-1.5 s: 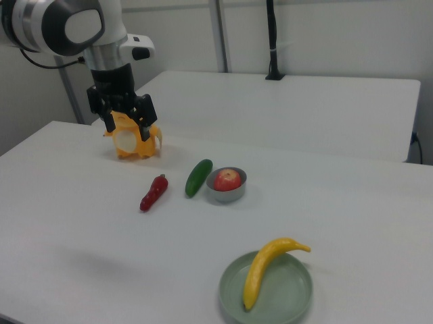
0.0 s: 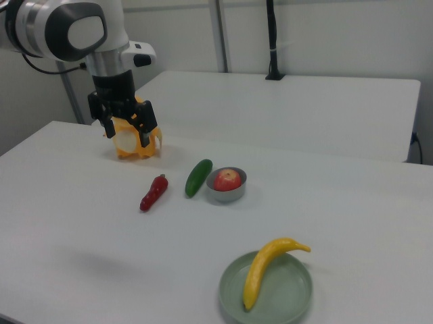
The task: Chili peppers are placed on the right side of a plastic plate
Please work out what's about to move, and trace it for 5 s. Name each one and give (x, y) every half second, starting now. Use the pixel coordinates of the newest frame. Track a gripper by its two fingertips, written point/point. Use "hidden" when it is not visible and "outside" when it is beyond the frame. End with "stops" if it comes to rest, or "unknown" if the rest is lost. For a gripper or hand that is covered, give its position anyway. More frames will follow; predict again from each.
gripper: (146, 144)/(115, 136) (149, 147)/(118, 139) (154, 148)/(123, 142) (159, 157)/(128, 153) (157, 164)/(128, 161) (160, 169)/(132, 166) (162, 176)/(135, 172) (163, 187)/(138, 183) (165, 187)/(141, 184) (162, 189)/(148, 188) (160, 189)/(151, 188)

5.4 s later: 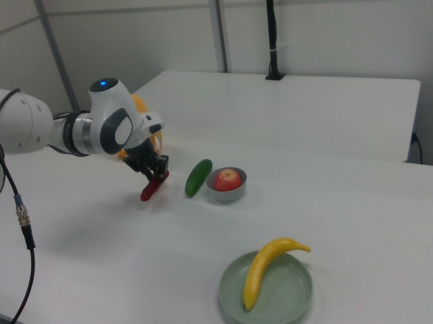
red chili pepper: (155, 183) (175, 179) (196, 176) (216, 173) (252, 207) (288, 241) (315, 271) (323, 293) (329, 301) stops
gripper: (163, 181)/(154, 180) (181, 169)/(172, 167) (201, 169)/(191, 167) (227, 168)/(215, 167) (269, 186)/(255, 185) (307, 227)/(290, 226) (334, 271)/(316, 270) (343, 292)/(325, 291) (348, 299)/(317, 297) (358, 283)/(312, 280) (308, 208)/(266, 197)

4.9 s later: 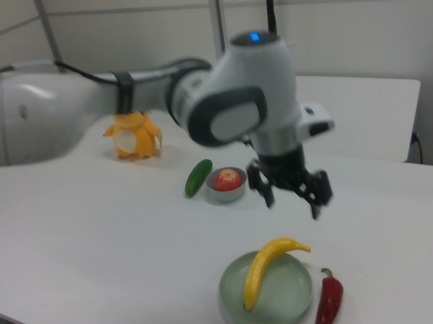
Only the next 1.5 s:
gripper: (318, 217)/(275, 207) (220, 153)/(187, 139) (164, 134)/(134, 123) (158, 142)/(124, 137)

